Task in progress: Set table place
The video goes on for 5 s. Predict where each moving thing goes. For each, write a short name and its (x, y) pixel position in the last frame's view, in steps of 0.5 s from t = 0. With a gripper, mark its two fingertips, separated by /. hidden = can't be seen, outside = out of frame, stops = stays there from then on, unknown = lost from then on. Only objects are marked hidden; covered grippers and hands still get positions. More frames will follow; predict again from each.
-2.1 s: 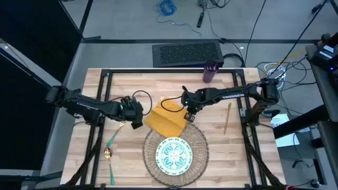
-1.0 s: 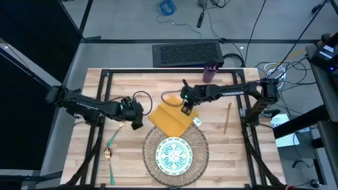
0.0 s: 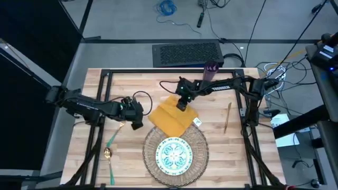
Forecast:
yellow cloth napkin: (173, 117) (173, 117) (173, 116) (173, 115) (175, 112) (175, 112) (175, 112) (175, 112) (175, 111) (176, 109) (176, 107)
right gripper: (183, 104)/(184, 98) (183, 104)/(184, 99) (183, 103)/(184, 100) (182, 101)/(183, 99) (183, 100)/(184, 96) (181, 99)/(182, 93) (181, 100)/(183, 94) (182, 99)/(183, 96) (182, 97)/(183, 95) (182, 95)/(183, 92) (182, 93)/(182, 90)

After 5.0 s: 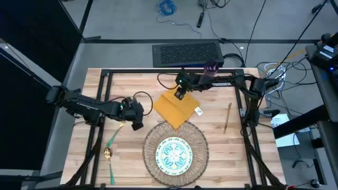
left gripper: (139, 121)/(138, 114) (143, 117)/(142, 109) (147, 112)/(146, 104) (154, 102)/(154, 93) (160, 104)/(164, 96) (163, 107)/(167, 99) (166, 105)/(170, 99) (166, 105)/(168, 102) stops
right gripper: (182, 93)/(182, 90) (183, 103)/(183, 97) (185, 113)/(185, 104) (190, 116)/(192, 107) (190, 118)/(191, 108) (190, 117)/(191, 107) (190, 117)/(191, 107) (186, 120)/(188, 110) (185, 120)/(187, 111) (186, 118)/(187, 109) (184, 118)/(185, 115)

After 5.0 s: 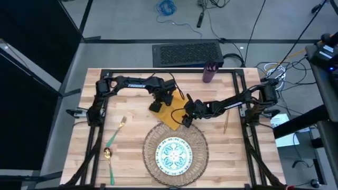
yellow cloth napkin: (174, 109) (173, 108) (169, 107) (165, 105) (163, 108) (161, 118) (160, 122) (162, 121) (171, 105) stops
left gripper: (167, 105)/(169, 103) (168, 106)/(170, 104) (161, 107)/(162, 105) (154, 108)/(155, 106) (150, 116)/(151, 114) (149, 132)/(151, 130) (149, 134)/(151, 127) (145, 135)/(147, 123) (144, 134)/(147, 123) (145, 134)/(147, 123) (146, 136)/(149, 125)
right gripper: (184, 118)/(185, 115) (183, 117)/(184, 115) (180, 113)/(180, 110) (176, 108)/(176, 106) (173, 107)/(173, 104) (171, 108)/(171, 106) (171, 110)/(171, 107) (171, 109)/(171, 107) (178, 92)/(178, 90) (177, 88)/(178, 85) (178, 88)/(179, 85)

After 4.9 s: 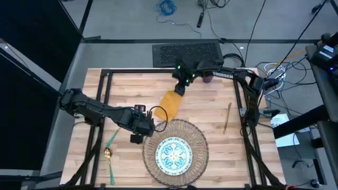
yellow cloth napkin: (170, 103) (170, 103) (170, 102) (170, 102) (170, 102) (170, 102) (170, 102) (170, 102) (169, 102) (169, 98) (164, 114)
left gripper: (146, 136)/(149, 125) (146, 136)/(148, 125) (145, 136)/(148, 125) (154, 116)/(154, 105) (162, 96)/(160, 86) (166, 84)/(160, 79) (167, 89)/(161, 82) (169, 93)/(163, 85) (167, 92)/(166, 89) (165, 94)/(164, 91) (159, 105)/(157, 103)
right gripper: (178, 88)/(179, 85) (178, 87)/(178, 84) (177, 87)/(177, 82) (192, 87)/(192, 80) (207, 87)/(207, 78) (208, 94)/(208, 92) (206, 94)/(207, 93) stops

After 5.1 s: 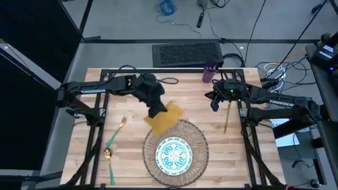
yellow cloth napkin: (163, 118) (152, 111) (154, 109) (155, 107) (156, 106) (156, 106) (155, 106) (155, 106) (157, 106) stops
left gripper: (157, 108)/(156, 106) (155, 102)/(153, 100) (154, 99)/(153, 97) (155, 97)/(153, 93) (154, 96)/(151, 89) (151, 105)/(149, 97) (151, 103)/(145, 95) (148, 102)/(141, 96) (148, 101)/(141, 95) (148, 98)/(144, 94) (150, 100)/(148, 98)

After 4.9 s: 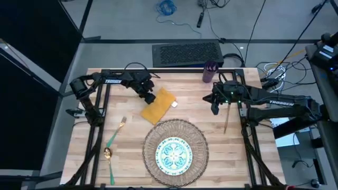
yellow cloth napkin: (158, 106) (160, 109) (152, 118) (143, 127) (135, 136) stops
left gripper: (149, 99)/(147, 97) (152, 103)/(151, 101) (146, 112)/(144, 110) (139, 120)/(137, 118) (133, 128)/(130, 126) (132, 128)/(130, 125) (132, 128)/(129, 124) (131, 127)/(128, 123) (132, 110)/(129, 106) (133, 93)/(130, 88) (134, 87)/(131, 81)
right gripper: (202, 99)/(203, 98) (202, 99)/(203, 98) (203, 100)/(203, 99) (203, 102)/(204, 100) (204, 103)/(204, 101) (194, 109)/(194, 107) (184, 115)/(184, 112) (174, 121)/(174, 118) (161, 125)/(161, 121) (149, 129)/(149, 124) (140, 132)/(140, 127)

